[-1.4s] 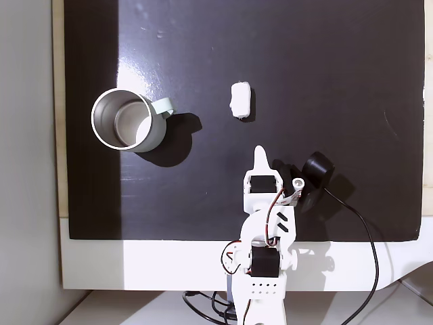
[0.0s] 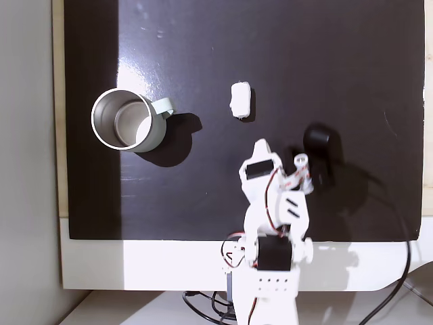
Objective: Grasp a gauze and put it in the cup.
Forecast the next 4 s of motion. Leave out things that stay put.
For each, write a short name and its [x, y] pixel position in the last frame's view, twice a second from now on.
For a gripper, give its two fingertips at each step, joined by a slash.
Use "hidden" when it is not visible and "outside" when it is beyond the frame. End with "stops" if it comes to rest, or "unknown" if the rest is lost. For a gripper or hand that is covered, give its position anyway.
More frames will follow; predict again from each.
gripper: [266, 140]/[266, 140] [265, 116]/[249, 100] [255, 115]/[228, 100] [249, 111]/[223, 98] [247, 111]/[227, 101] [247, 110]/[242, 108] [242, 97]/[236, 94] [204, 104]/[198, 101] [129, 122]/[122, 120]

